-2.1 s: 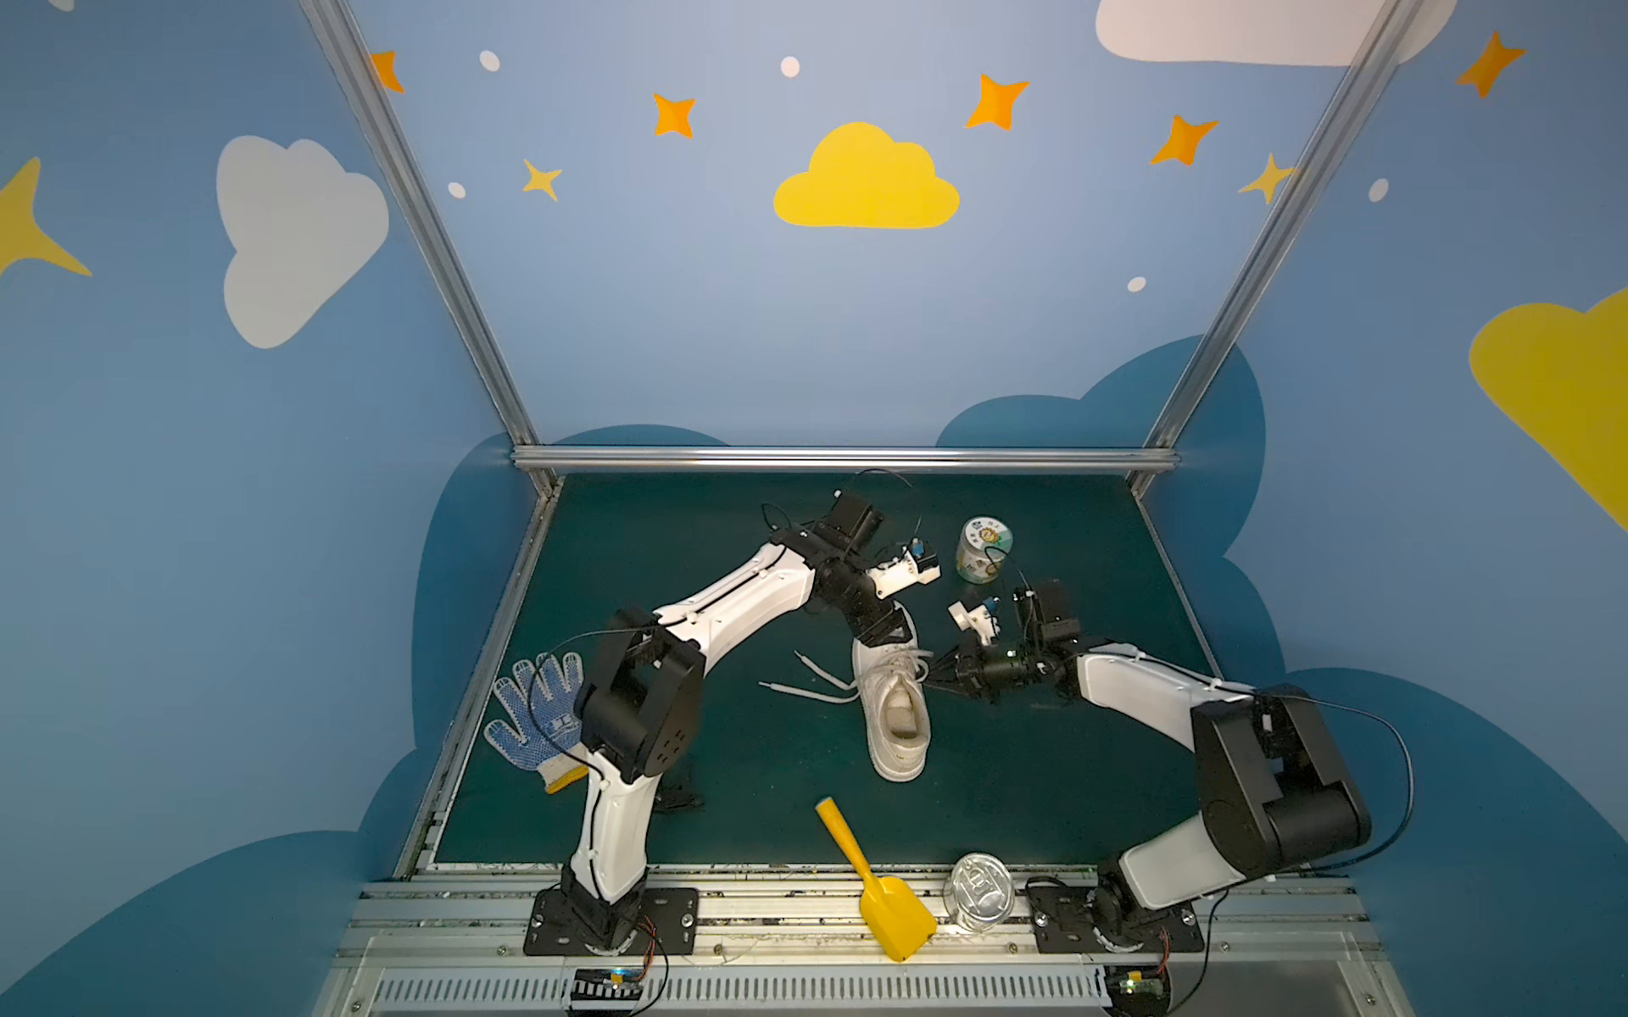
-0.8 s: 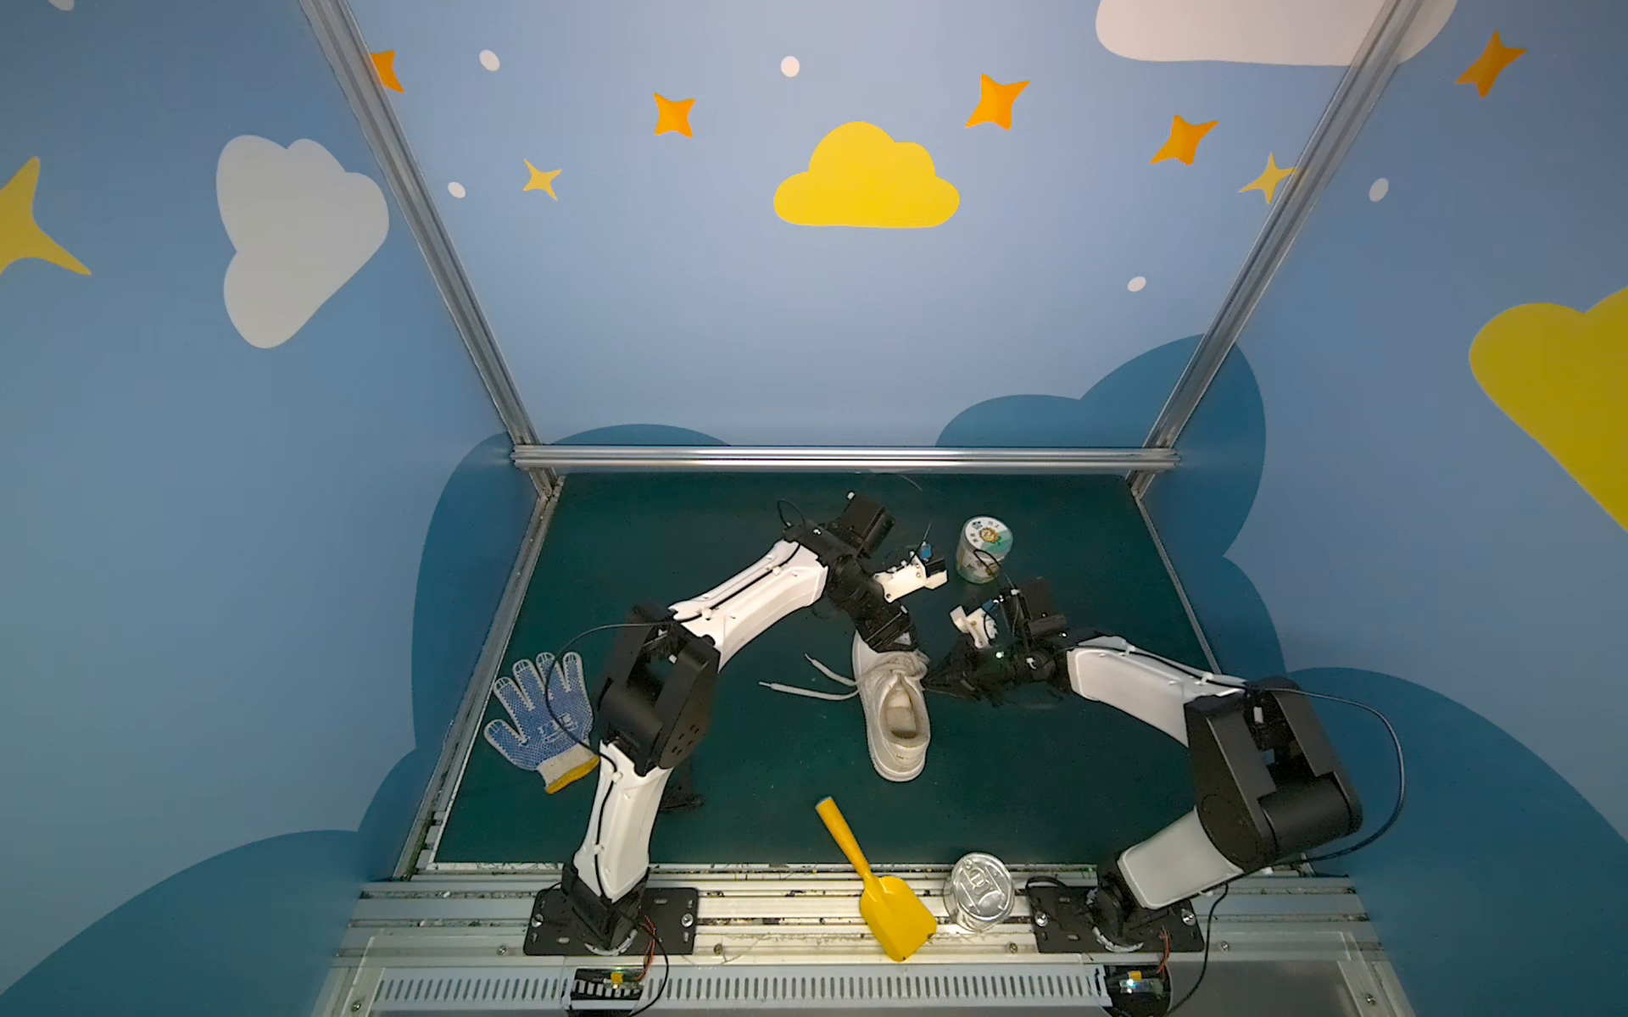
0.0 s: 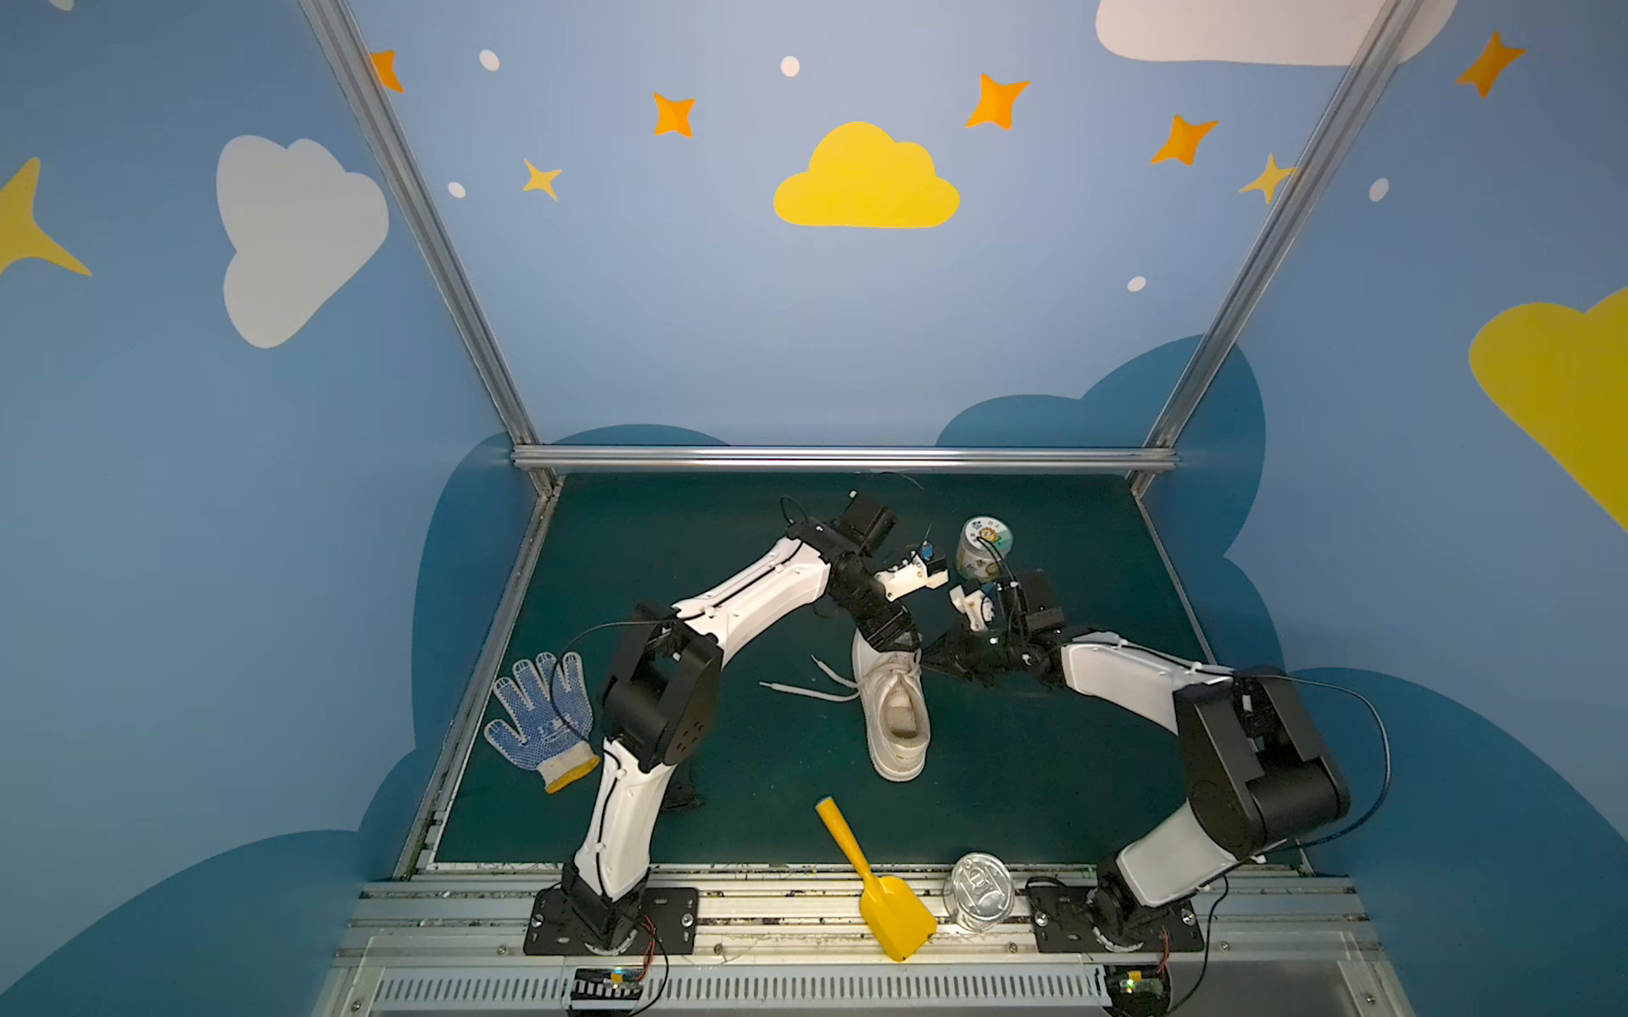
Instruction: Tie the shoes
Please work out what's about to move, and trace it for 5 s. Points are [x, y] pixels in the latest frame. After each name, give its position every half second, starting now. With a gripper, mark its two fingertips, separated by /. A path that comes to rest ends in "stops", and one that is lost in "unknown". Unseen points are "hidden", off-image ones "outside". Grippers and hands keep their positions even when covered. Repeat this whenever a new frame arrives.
left gripper: [908, 653]/[918, 648] [903, 643]/[913, 636] [911, 646]/[923, 633] [911, 646]/[922, 633] [910, 638]/[919, 628] [911, 628]/[918, 620] [906, 636]/[921, 625] [906, 638]/[921, 628] [906, 637]/[921, 626] [911, 631]/[918, 623] [905, 621]/[913, 615]

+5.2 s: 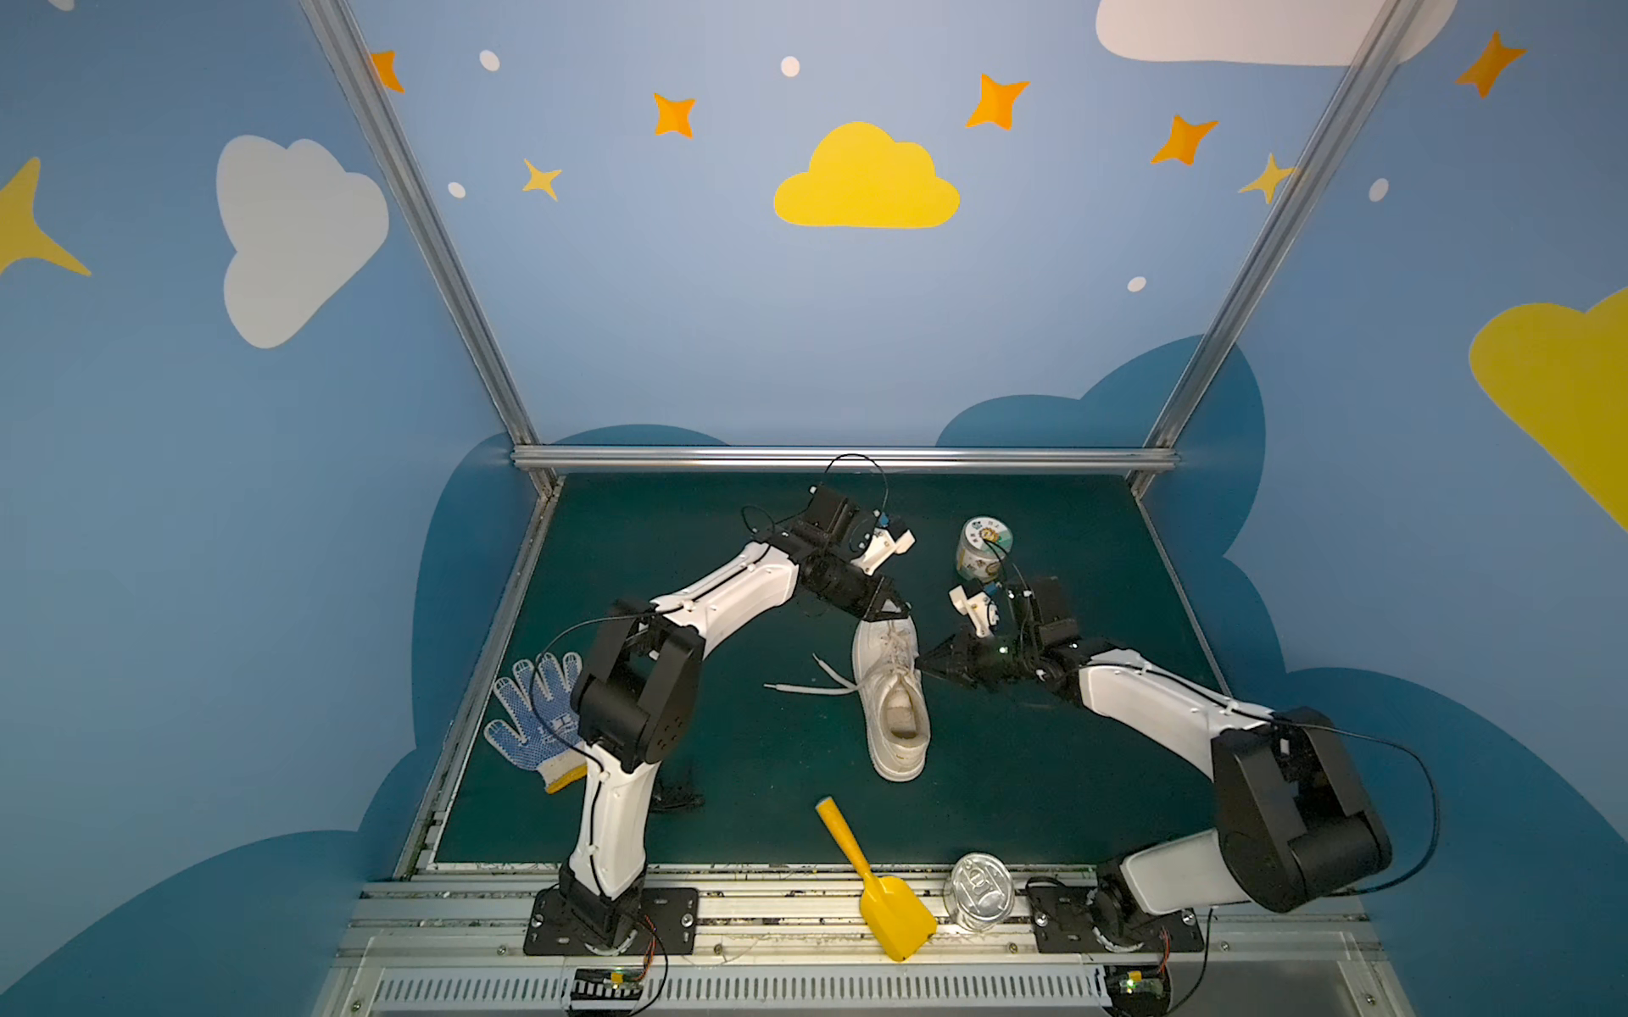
left gripper: [903, 618]/[911, 613] [901, 612]/[909, 607] [895, 610]/[902, 605] [881, 610]/[889, 605] [871, 608]/[878, 603] [856, 622]/[863, 614] [850, 630]/[858, 625] [847, 635]/[855, 630] [845, 640]/[852, 633] [835, 634]/[845, 619] [808, 695]/[825, 682]
right gripper: [918, 666]/[921, 659] [930, 676]/[933, 669] [943, 692]/[945, 684] [956, 706]/[958, 698] [971, 716]/[973, 709] [976, 715]/[979, 707] [979, 714]/[982, 707] [984, 712]/[987, 704] [984, 714]/[987, 704] [1001, 724]/[999, 704] [1002, 679]/[1004, 664]

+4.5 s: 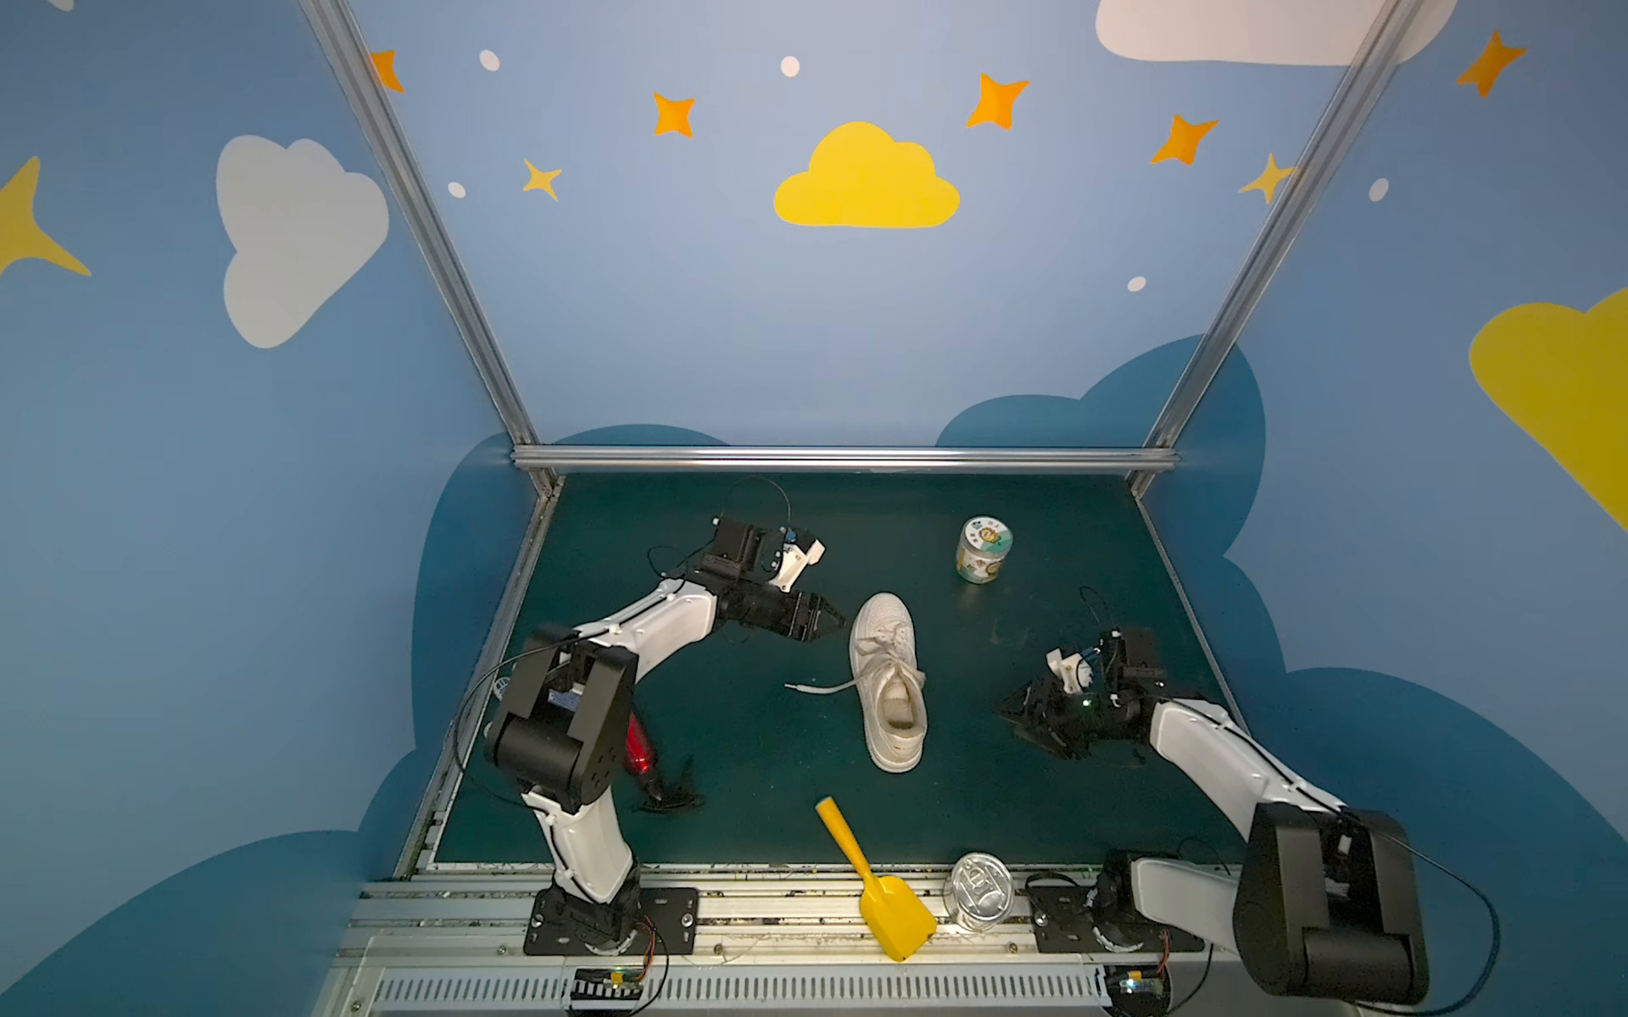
left gripper: [834, 633]/[845, 618] [806, 699]/[824, 686] [814, 714]/[832, 704] stops
right gripper: [1002, 725]/[1000, 704] [1002, 676]/[1005, 661] [967, 633]/[967, 618] [961, 628]/[964, 613] [958, 622]/[962, 608] [954, 618]/[959, 605] [932, 618]/[936, 605] [908, 618]/[911, 605] [892, 635]/[892, 624] [876, 652]/[874, 642] [872, 662]/[868, 654]

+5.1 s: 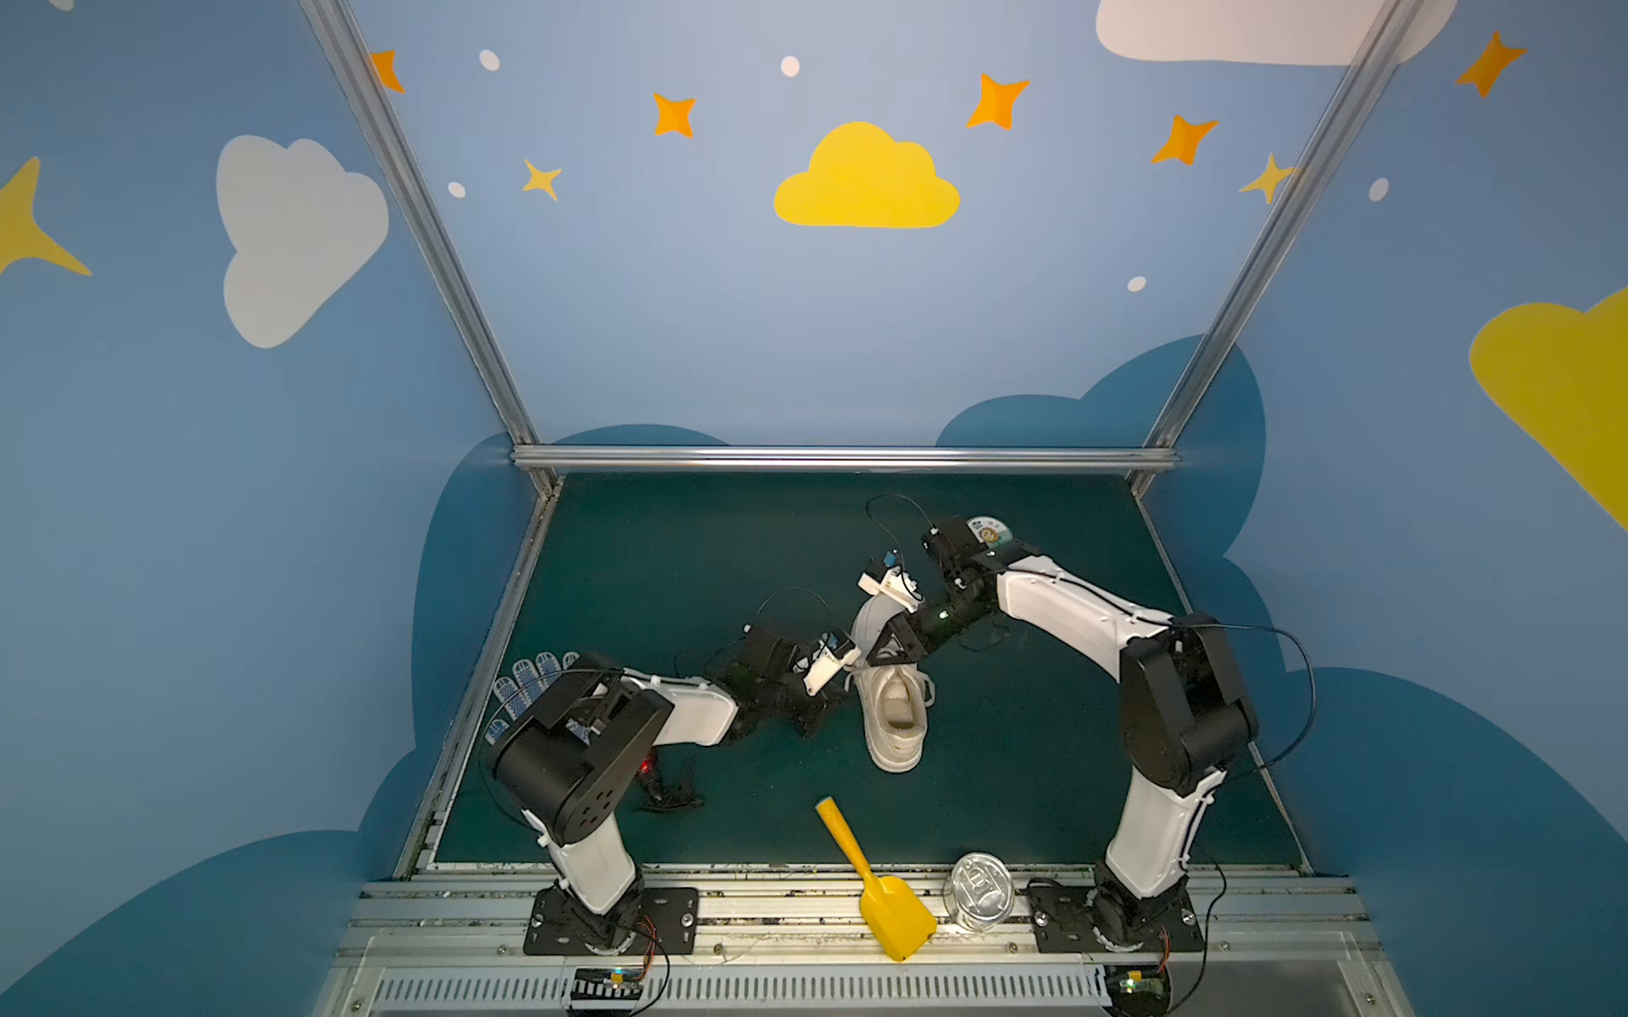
left gripper: [817, 727]/[837, 704] [817, 727]/[834, 704] [827, 709]/[842, 690] [837, 690]/[850, 675] [847, 671]/[857, 661] [862, 656]/[870, 648] [875, 643]/[883, 636] [888, 630]/[896, 622] [890, 636]/[898, 628] [892, 636]/[900, 628] [902, 638]/[912, 631]
right gripper: [872, 664]/[867, 656] [872, 661]/[867, 653] [872, 662]/[867, 653] [872, 663]/[867, 653] [872, 664]/[867, 653] [877, 672]/[874, 662] [880, 678]/[877, 670] [880, 683]/[877, 675] [878, 690]/[875, 682] [885, 692]/[883, 683] [921, 683]/[925, 666]

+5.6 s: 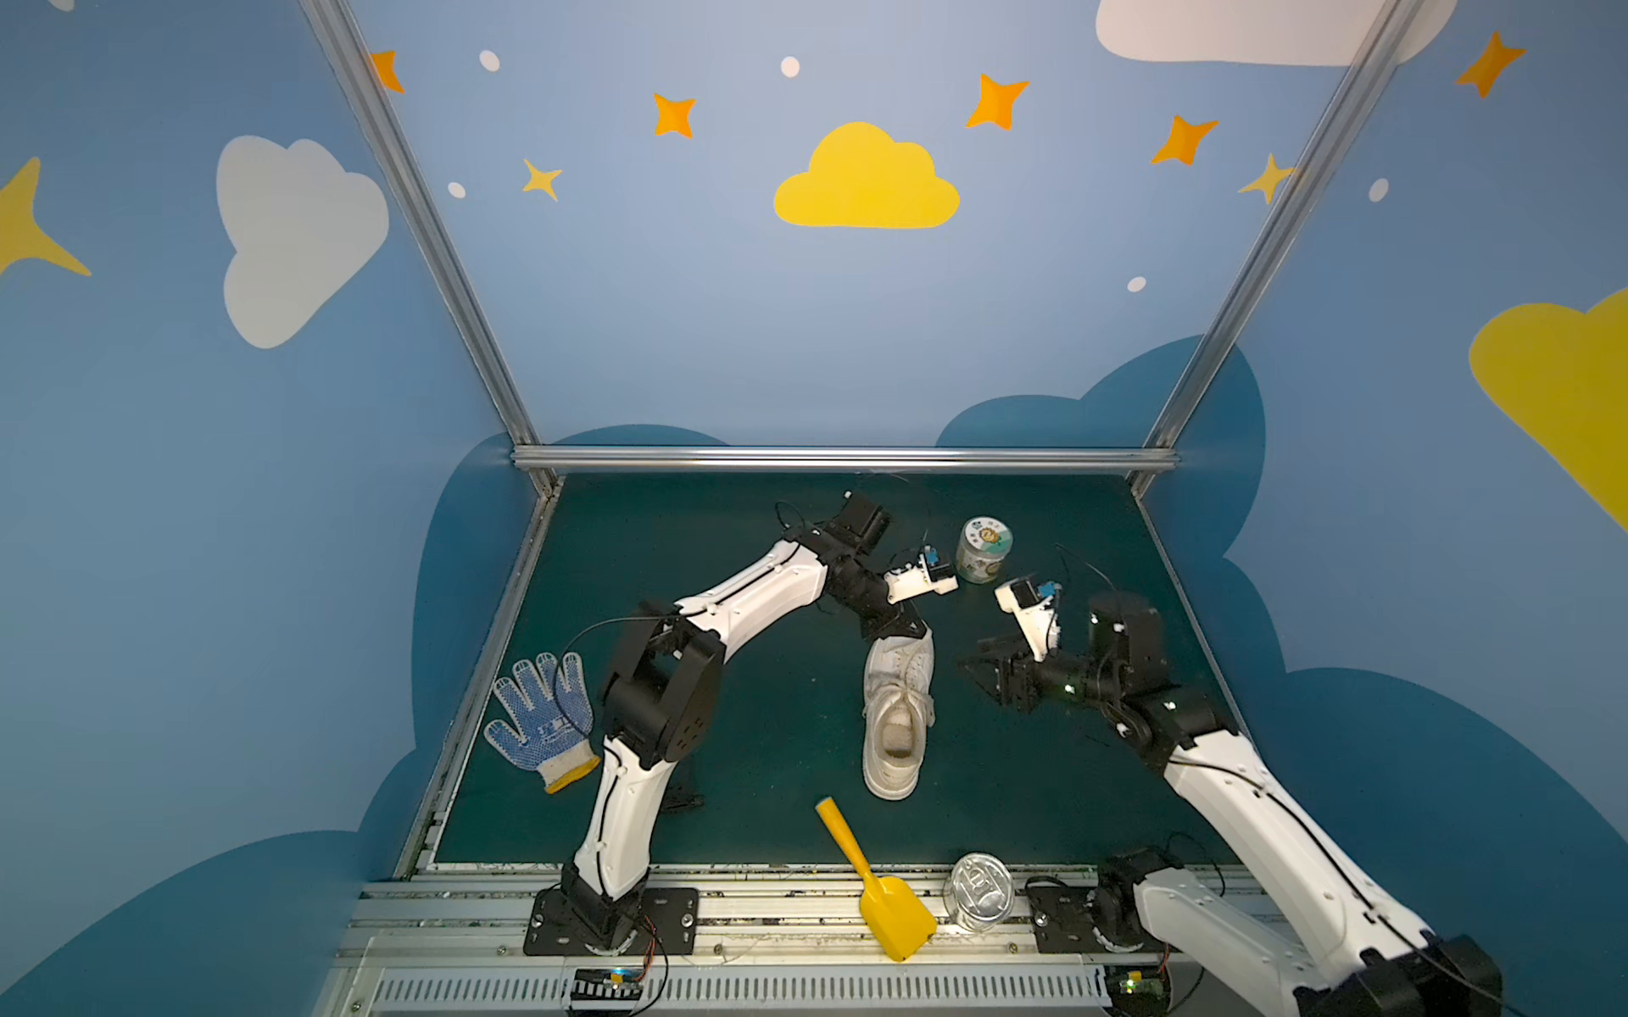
left gripper: [913, 641]/[926, 633] [926, 684]/[941, 679] [931, 692]/[946, 684] [942, 700]/[957, 693] [940, 690]/[959, 681] [895, 666]/[915, 654] [839, 666]/[860, 654] [811, 685]/[834, 672] [820, 688]/[841, 677] [844, 691]/[860, 681] [867, 692]/[880, 684]
right gripper: [964, 671]/[974, 646] [995, 671]/[1005, 651] [1000, 671]/[1010, 653] [1015, 677]/[1027, 660] [1019, 685]/[1040, 665] [1002, 679]/[1018, 659] [963, 674]/[972, 652] [942, 684]/[948, 660] [947, 690]/[953, 666] [944, 673]/[954, 654] [934, 668]/[943, 654]

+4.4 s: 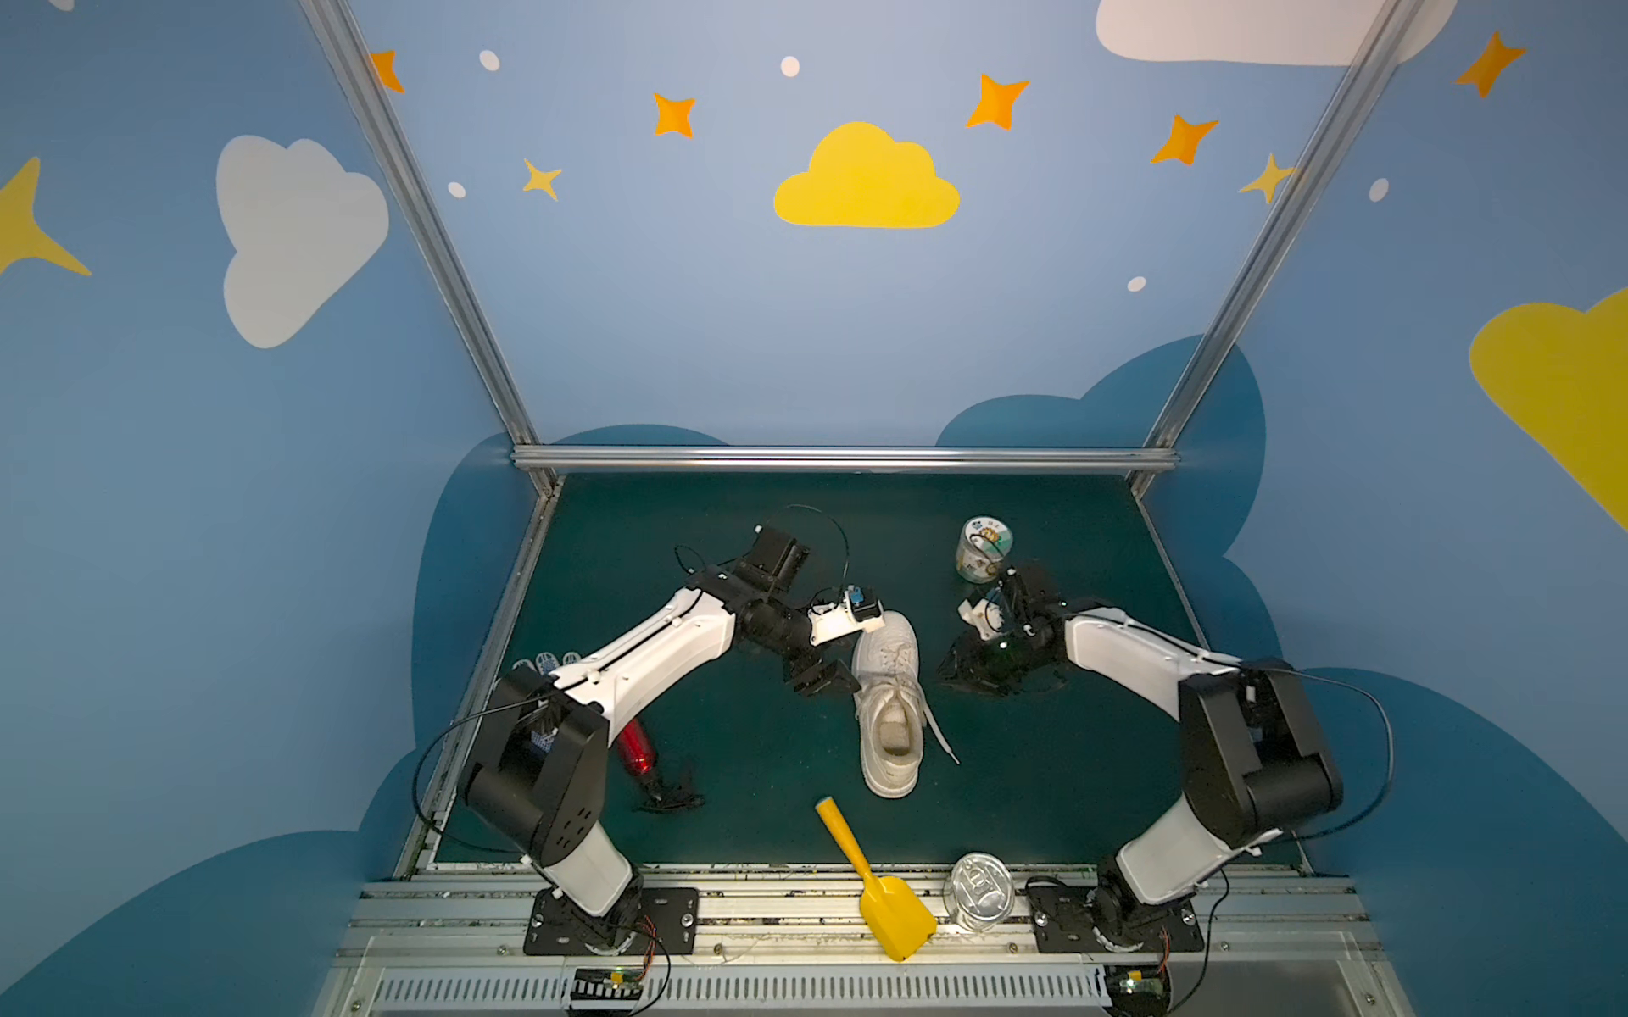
left gripper: [834, 692]/[852, 681] [864, 691]/[877, 683] [872, 694]/[885, 686] [872, 695]/[884, 688] [869, 697]/[882, 692] [867, 698]/[879, 693] [867, 697]/[878, 692] [867, 697]/[878, 692] [867, 697]/[878, 692] [854, 701]/[867, 695] [826, 712]/[845, 702]
right gripper: [941, 679]/[949, 659] [940, 666]/[951, 652] [916, 671]/[923, 660] [900, 673]/[904, 665] [899, 675]/[901, 668] [902, 672]/[905, 664] [909, 670]/[912, 663] [918, 676]/[923, 668] [924, 682]/[931, 671] [932, 687]/[943, 671] [945, 693]/[958, 671]

